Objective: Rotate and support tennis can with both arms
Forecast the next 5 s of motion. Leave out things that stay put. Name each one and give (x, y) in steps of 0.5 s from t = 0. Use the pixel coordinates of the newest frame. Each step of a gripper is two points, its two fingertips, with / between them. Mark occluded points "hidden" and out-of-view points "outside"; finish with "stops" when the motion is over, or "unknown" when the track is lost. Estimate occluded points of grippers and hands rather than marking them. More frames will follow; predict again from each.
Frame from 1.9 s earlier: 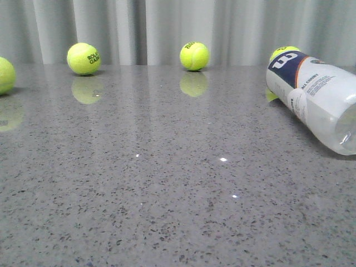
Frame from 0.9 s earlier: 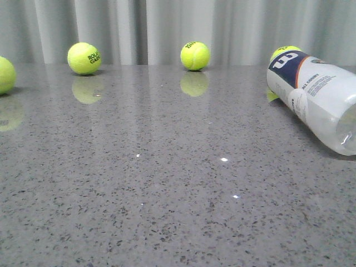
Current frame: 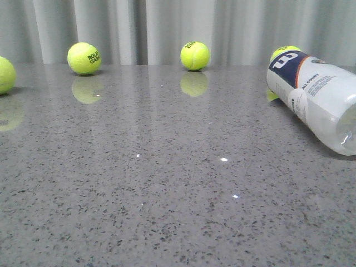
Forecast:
white and blue tennis can: (316, 99) (316, 99) (316, 99) (263, 86) (209, 74) (205, 98) (203, 95) (202, 94) (205, 99) (215, 114) (216, 115)
robot's right gripper: outside outside (303, 72)/(355, 84) (290, 86)/(327, 92) (214, 85)/(212, 63) (213, 106)/(204, 79) (214, 60)/(211, 41) outside outside outside outside

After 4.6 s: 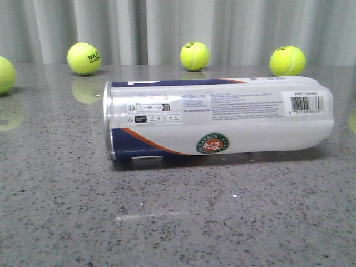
white and blue tennis can: (217, 118) (215, 115) (205, 99) (191, 55) (176, 12) (172, 13) (170, 26) (168, 40) (168, 42) stops
robot's left gripper: outside outside (48, 83)/(70, 45) (186, 57)/(188, 49) outside outside outside outside outside outside outside

